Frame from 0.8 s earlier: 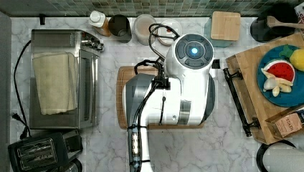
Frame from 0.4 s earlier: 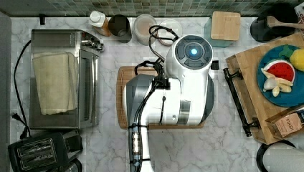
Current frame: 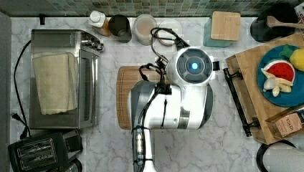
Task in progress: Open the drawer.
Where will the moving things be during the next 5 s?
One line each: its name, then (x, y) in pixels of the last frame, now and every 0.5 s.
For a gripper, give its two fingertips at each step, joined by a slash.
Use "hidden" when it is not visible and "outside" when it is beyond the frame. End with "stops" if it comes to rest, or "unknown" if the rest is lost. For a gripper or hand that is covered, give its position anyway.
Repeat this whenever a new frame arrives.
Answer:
wooden drawer with black handle: (269, 89) (269, 89) (269, 89) (269, 89) (269, 89) (269, 89) (269, 89) (269, 89) (268, 90) (260, 93) (247, 98)
gripper: (185, 82)/(166, 68) (193, 97)/(171, 96) (219, 91)/(197, 94) (236, 94)/(214, 98) (236, 91)/(216, 98) (241, 95)/(220, 101) (243, 93)/(222, 97) (240, 97)/(221, 100) (240, 99)/(221, 104) (230, 104)/(213, 111) (215, 109)/(197, 114)

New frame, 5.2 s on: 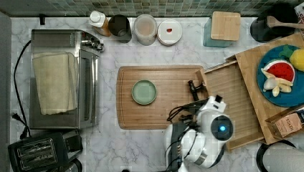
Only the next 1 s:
wooden drawer with black handle: (239, 101) (230, 104) (229, 105)
gripper: (205, 112)/(186, 117) (192, 115)/(174, 122) (192, 115)/(174, 121)

